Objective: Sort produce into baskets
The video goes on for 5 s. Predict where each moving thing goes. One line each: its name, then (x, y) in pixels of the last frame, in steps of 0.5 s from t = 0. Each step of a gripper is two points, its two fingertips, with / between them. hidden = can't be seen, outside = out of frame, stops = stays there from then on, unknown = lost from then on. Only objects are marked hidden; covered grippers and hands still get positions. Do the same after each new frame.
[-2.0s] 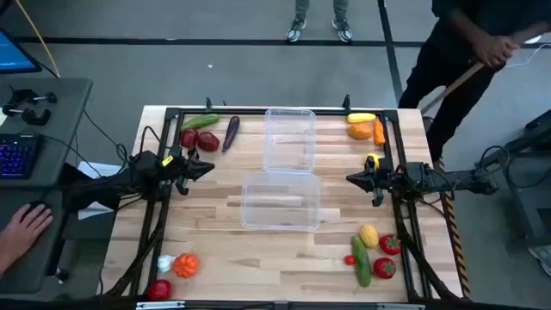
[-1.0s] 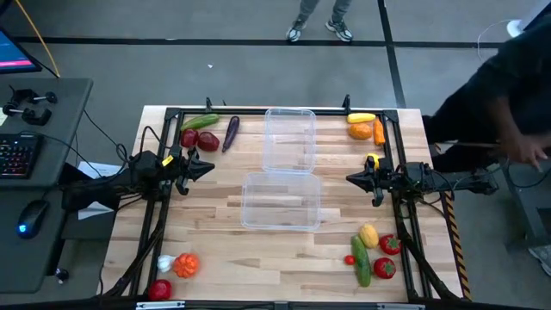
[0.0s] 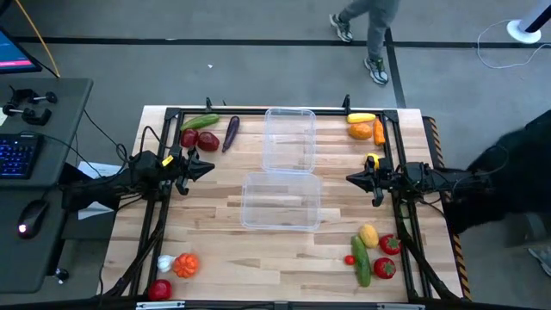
purple eggplant: (231, 133) (231, 133) (231, 133) (231, 133) (231, 133) (231, 134) (230, 134) (223, 97) (252, 99) (265, 119) (277, 140)
robot's left gripper: (215, 167)/(215, 167) (210, 156)/(210, 156) (227, 121)/(227, 121) (233, 118)/(243, 124) (225, 123)/(238, 129) (225, 128)/(238, 134) (228, 129)/(233, 132) (225, 89)/(230, 91) (258, 94)/(261, 97) (292, 121)/(296, 125) (295, 132)/(301, 139)

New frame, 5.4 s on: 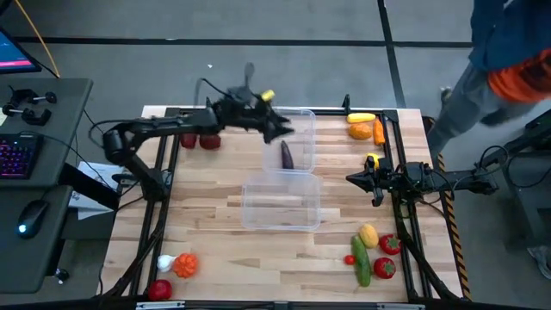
purple eggplant: (287, 156) (277, 155) stops
dark red apple: (210, 139) (210, 139) (210, 139) (210, 139) (210, 139) (210, 140) (211, 140) (211, 141) (220, 144) (240, 150) (261, 175)
robot's left gripper: (289, 119)/(293, 127) (222, 114)/(232, 126) (209, 129)/(217, 142) (214, 127)/(221, 143) (213, 124)/(222, 142) (212, 129)/(221, 146) (204, 132)/(212, 149) (206, 134)/(213, 151) (206, 133)/(212, 148) (237, 125)/(243, 137) (266, 173)/(265, 189)

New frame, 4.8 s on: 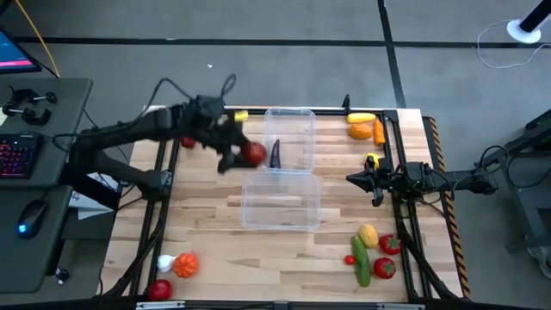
purple eggplant: (275, 155) (280, 155) (288, 156) stops
dark red apple: (252, 154) (255, 192) (245, 220) (236, 215) (244, 215) (246, 209) (246, 206) (246, 205) (249, 199) (258, 195) (266, 196)
robot's left gripper: (257, 152)/(257, 167) (264, 193)/(265, 209) (251, 216)/(246, 233) (246, 214)/(238, 230) (252, 214)/(244, 230) (256, 202)/(248, 218) (256, 204)/(246, 219) (257, 202)/(246, 218) (259, 184)/(253, 207) (264, 186)/(261, 209) (273, 185)/(272, 208)

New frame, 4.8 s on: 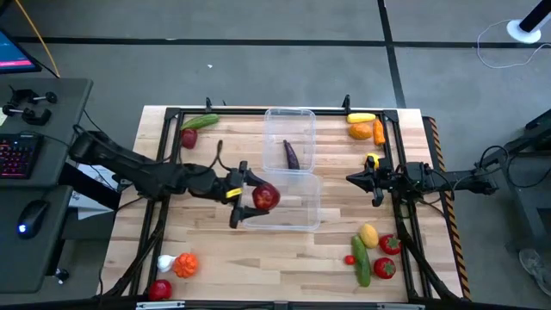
dark red apple: (266, 196) (265, 195) (265, 193) (266, 184) (270, 203) (270, 207) (270, 208) (270, 209) (276, 209) (284, 209) (292, 208)
robot's left gripper: (272, 187)/(270, 210) (269, 188)/(268, 209) (269, 187)/(269, 207) (268, 171)/(269, 192) (271, 194)/(272, 214) (272, 199)/(270, 220) (272, 200)/(269, 220) (272, 199)/(269, 219) (274, 194)/(272, 216) (273, 181)/(270, 206) (235, 154)/(240, 178)

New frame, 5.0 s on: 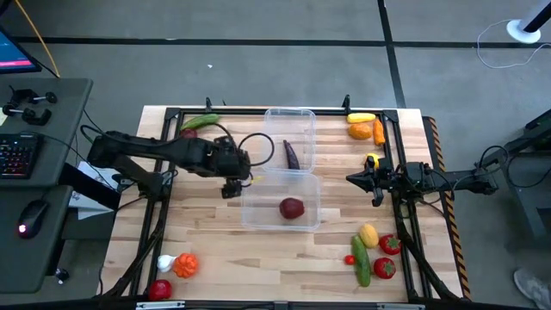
small orange pumpkin: (185, 265) (185, 265) (185, 265) (187, 265) (188, 265) (191, 263) (231, 210) (271, 158) (297, 136) (296, 131) (295, 130)
robot's left gripper: (235, 154)/(240, 178) (211, 182)/(215, 206) (187, 238)/(178, 265) (188, 251)/(181, 276) (191, 254)/(183, 279) (195, 252)/(188, 274) (223, 195)/(224, 218) (275, 141)/(279, 162) (298, 130)/(306, 143) (295, 126)/(305, 138) (295, 124)/(305, 136)

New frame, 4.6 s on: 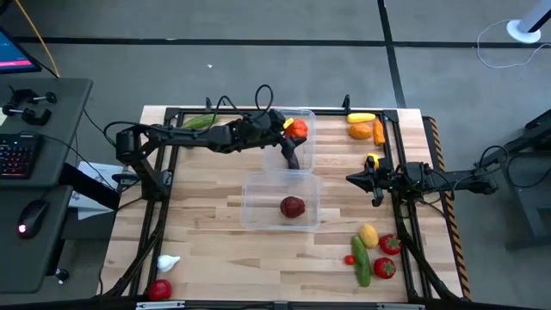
small orange pumpkin: (295, 130) (295, 130) (295, 129) (294, 127) (291, 122) (285, 141) (281, 134) stops
robot's left gripper: (295, 125)/(305, 137) (295, 124)/(306, 136) (295, 124)/(305, 137) (295, 124)/(305, 137) (289, 116)/(302, 129) (287, 116)/(302, 130) (288, 132)/(300, 148) (293, 170)/(293, 189) (240, 83)/(253, 96) (235, 104)/(250, 113) (247, 128)/(260, 144)
robot's right gripper: (347, 178)/(347, 178) (347, 178)/(347, 178) (347, 178)/(347, 178) (347, 178)/(347, 178) (347, 178)/(347, 178) (347, 178)/(347, 178) (347, 178)/(347, 178) (347, 178)/(347, 178) (377, 130)/(377, 130) (343, 130)/(343, 130) (344, 128)/(344, 128)

